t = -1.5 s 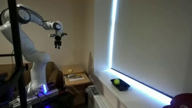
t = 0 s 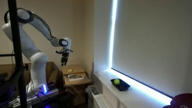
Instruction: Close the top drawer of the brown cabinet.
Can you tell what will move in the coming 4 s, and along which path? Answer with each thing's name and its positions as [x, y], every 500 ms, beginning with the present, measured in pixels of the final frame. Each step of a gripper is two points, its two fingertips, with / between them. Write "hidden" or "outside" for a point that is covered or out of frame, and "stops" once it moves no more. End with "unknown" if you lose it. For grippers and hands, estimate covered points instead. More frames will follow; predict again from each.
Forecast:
brown wooden drawer: [77, 80] [77, 80] [77, 80] [77, 80] [77, 80] [77, 80] [77, 80] [76, 78] [74, 74]
black robot gripper: [62, 66]/[65, 65] [68, 74]/[74, 73] [70, 79]/[77, 78] [73, 82]/[80, 81] [74, 84]/[81, 83] [75, 86]/[82, 85] [75, 87]/[82, 86] [76, 82]/[82, 81] [75, 77]/[80, 75]

